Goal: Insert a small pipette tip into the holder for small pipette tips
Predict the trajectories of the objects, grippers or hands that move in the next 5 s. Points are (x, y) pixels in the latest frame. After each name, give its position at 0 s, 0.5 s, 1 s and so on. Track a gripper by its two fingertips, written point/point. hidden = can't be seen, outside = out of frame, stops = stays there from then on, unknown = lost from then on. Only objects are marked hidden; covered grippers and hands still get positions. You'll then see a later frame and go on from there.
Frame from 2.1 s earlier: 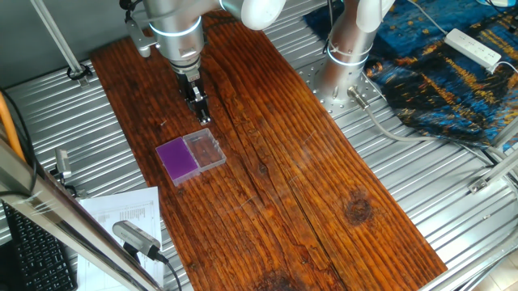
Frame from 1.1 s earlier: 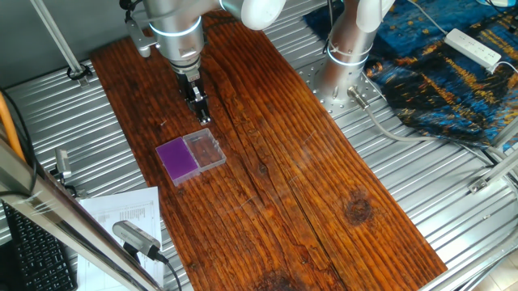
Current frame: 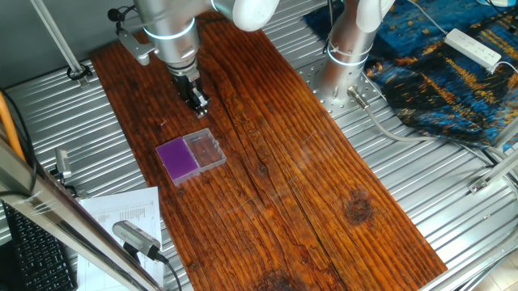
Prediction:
gripper: (200, 116)/(193, 108) (196, 113)/(196, 112) (193, 113)/(193, 113) (187, 112)/(187, 112) (174, 110)/(174, 110) (170, 115)/(170, 115) (169, 116)/(169, 116) (169, 117)/(169, 117) (169, 117)/(169, 117) (167, 116)/(167, 116) (162, 117)/(162, 117)

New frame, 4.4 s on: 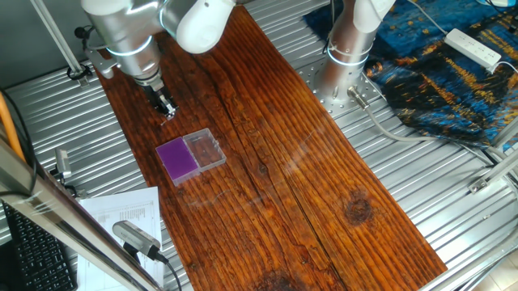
gripper: (169, 117)/(169, 117) (163, 117)/(163, 117) (160, 118)/(159, 117) (157, 120)/(156, 120) (159, 124)/(155, 121) (160, 127)/(156, 123) stops

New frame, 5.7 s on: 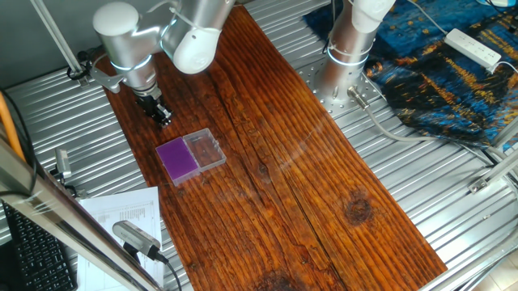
small clear pipette tip: hidden hidden hidden hidden hidden hidden (156, 119) (149, 124) (147, 134) (149, 140) (150, 141)
gripper: (163, 126)/(159, 124) (162, 125)/(161, 125) (164, 127)/(159, 124) (164, 127)/(159, 124) (162, 126)/(161, 125) (160, 122)/(159, 122) (156, 119)/(155, 119) (149, 123)/(148, 123) (147, 133)/(146, 133) (150, 140)/(149, 140) (150, 141)/(149, 141)

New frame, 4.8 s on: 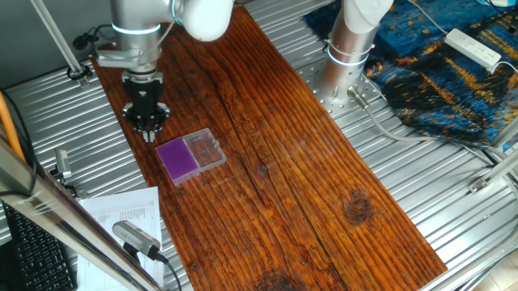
small clear pipette tip: (150, 141) (150, 141) (154, 149) (156, 151) (161, 154) (168, 159) (167, 160) (168, 163) (172, 165) (175, 167) (176, 169)
gripper: (150, 141)/(149, 141) (151, 141)/(150, 141) (156, 150)/(155, 150) (158, 151)/(157, 152) (164, 156)/(163, 157) (169, 160)/(168, 160) (169, 161)/(168, 162) (170, 165)/(170, 165) (174, 167)/(173, 168) (176, 168)/(175, 168) (178, 170)/(177, 170)

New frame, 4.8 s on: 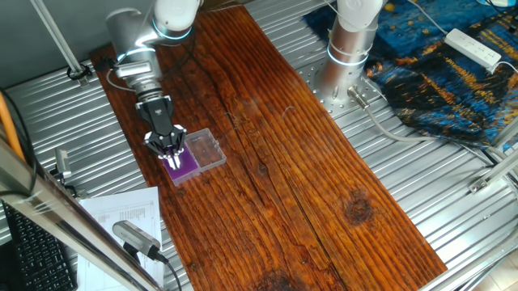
small clear pipette tip: (176, 169) (176, 169) (177, 168) (177, 168) (178, 168) (180, 166) (184, 164) stops
gripper: (178, 170)/(177, 170) (179, 170)/(178, 170) (179, 169)/(178, 169) (179, 169)/(178, 169) (180, 169)/(179, 169) (182, 167)/(182, 168) (186, 165)/(185, 165) stops

